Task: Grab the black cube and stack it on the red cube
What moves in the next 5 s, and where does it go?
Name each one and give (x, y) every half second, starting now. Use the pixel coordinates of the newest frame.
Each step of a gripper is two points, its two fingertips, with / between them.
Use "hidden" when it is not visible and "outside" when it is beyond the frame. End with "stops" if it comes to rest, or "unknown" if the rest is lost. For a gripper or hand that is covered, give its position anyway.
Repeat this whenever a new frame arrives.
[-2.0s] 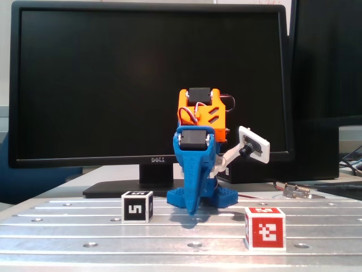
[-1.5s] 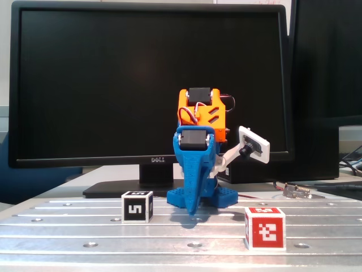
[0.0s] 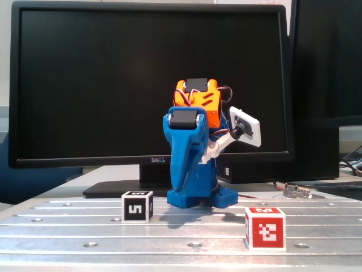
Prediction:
blue robot gripper: (176, 190)/(180, 190) (168, 181)/(172, 182) (159, 172)/(165, 174) (144, 167)/(150, 169) (135, 174)/(144, 175) (129, 181)/(152, 182) (113, 181)/(155, 184) (110, 188)/(157, 192) (110, 197)/(158, 202) (110, 207)/(158, 213) (107, 208)/(156, 215)

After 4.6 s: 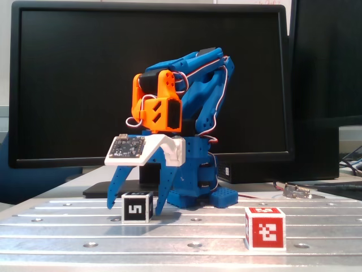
black cube with white markers: (137, 207) (137, 207) (137, 207) (139, 207) (137, 201) (148, 186) (182, 171) (215, 168) (247, 174) (261, 180) (264, 182)
blue robot gripper: (110, 209)/(158, 215) (107, 208)/(155, 215) (111, 210)/(156, 215) (124, 213)/(156, 215) (122, 207)/(153, 209) (132, 193)/(164, 194) (166, 179)/(200, 181) (196, 177)/(233, 178) (225, 184)/(266, 183) (238, 191)/(281, 189) (240, 193)/(284, 191)

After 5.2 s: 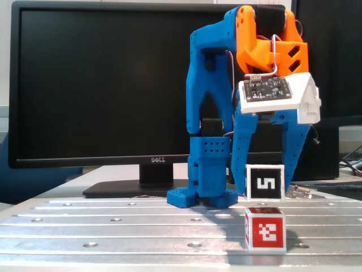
black cube with white markers: (265, 183) (264, 187) (262, 191) stops
blue robot gripper: (242, 194)/(285, 192) (240, 197)/(284, 196) (239, 201)/(282, 200) (237, 202)/(282, 201) (234, 203)/(283, 202) (225, 200)/(284, 202) (212, 191)/(284, 197) (202, 174)/(276, 179) (185, 148)/(257, 156) (168, 122)/(239, 133) (164, 98)/(202, 131)

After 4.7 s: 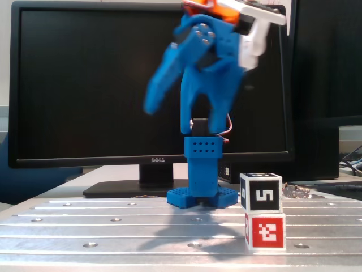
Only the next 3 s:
blue robot gripper: (149, 113)/(214, 133) (174, 88)/(193, 129) (189, 99)/(193, 129) (193, 130)/(195, 151) (195, 149)/(195, 166) (196, 173)/(196, 183) (196, 197)/(197, 199)

